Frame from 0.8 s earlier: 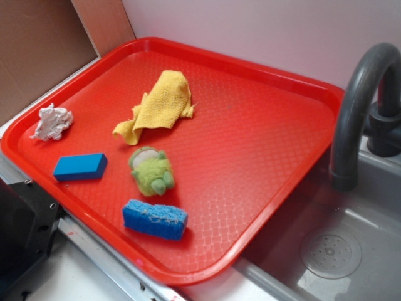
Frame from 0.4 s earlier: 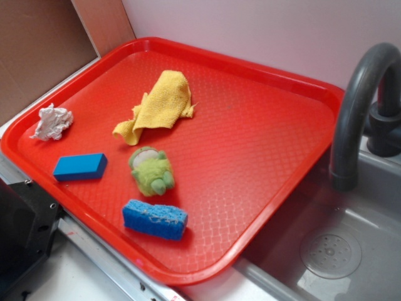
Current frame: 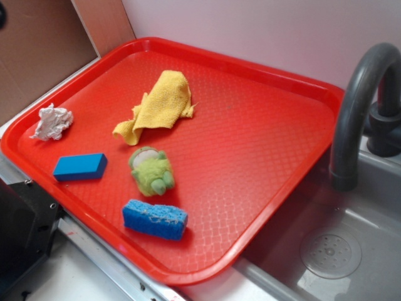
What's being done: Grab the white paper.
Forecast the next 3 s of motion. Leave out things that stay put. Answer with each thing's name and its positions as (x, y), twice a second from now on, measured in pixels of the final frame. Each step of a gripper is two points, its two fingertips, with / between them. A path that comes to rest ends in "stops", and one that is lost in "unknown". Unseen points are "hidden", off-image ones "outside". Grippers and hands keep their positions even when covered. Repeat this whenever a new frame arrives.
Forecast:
crumpled white paper: (52, 122) (52, 122) (52, 122) (52, 122) (51, 121) (45, 98) (35, 60)
robot's right gripper: outside outside/(26, 64) (8, 100)/(52, 88) (40, 127)/(80, 119) (55, 131)/(81, 127) (55, 120)/(71, 118) (50, 68)/(65, 69)

